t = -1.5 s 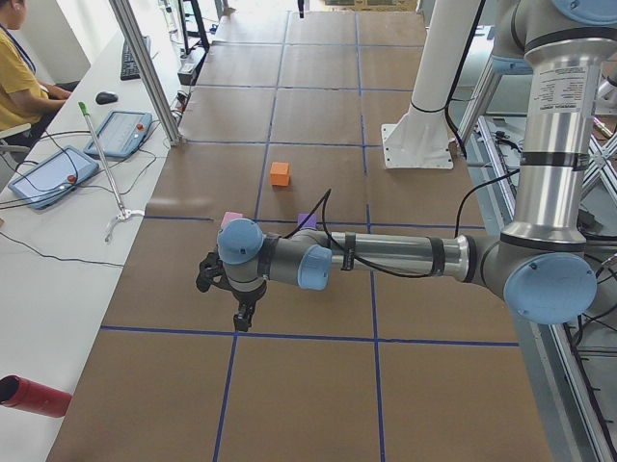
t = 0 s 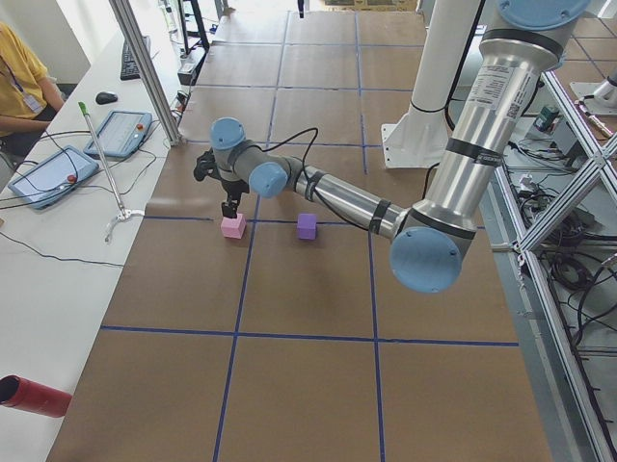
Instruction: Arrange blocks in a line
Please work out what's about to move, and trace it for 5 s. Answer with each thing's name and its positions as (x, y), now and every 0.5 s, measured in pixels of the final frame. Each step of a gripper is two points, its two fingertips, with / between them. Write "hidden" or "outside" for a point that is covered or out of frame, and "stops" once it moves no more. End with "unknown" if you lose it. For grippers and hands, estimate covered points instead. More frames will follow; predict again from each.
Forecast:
orange block: hidden hidden hidden (280, 173) (278, 178) (275, 190) (270, 206) (265, 222) (274, 222) stops
robot gripper: (228, 218)/(233, 207) (243, 205)/(248, 194) (258, 193)/(262, 182) (273, 181)/(276, 169) (272, 185)/(275, 174) (268, 197)/(271, 186) (263, 213)/(266, 202) (258, 229)/(261, 218) (266, 231)/(268, 218) (255, 229)/(257, 216) (246, 266)/(250, 254)

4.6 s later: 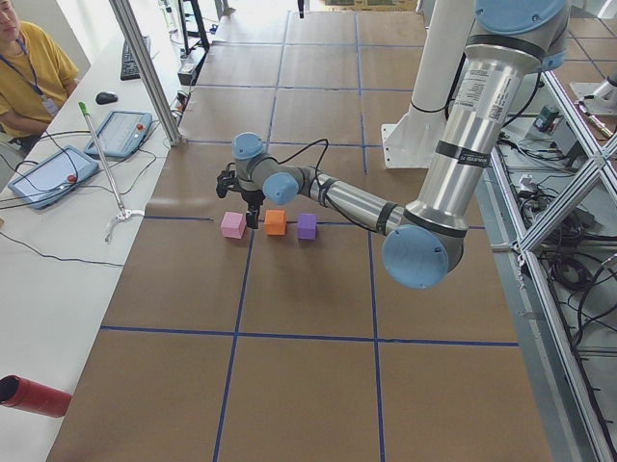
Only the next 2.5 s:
robot gripper: (252, 228)/(255, 216) (245, 277)/(248, 264) (237, 326)/(242, 313) (232, 361)/(237, 347) stops

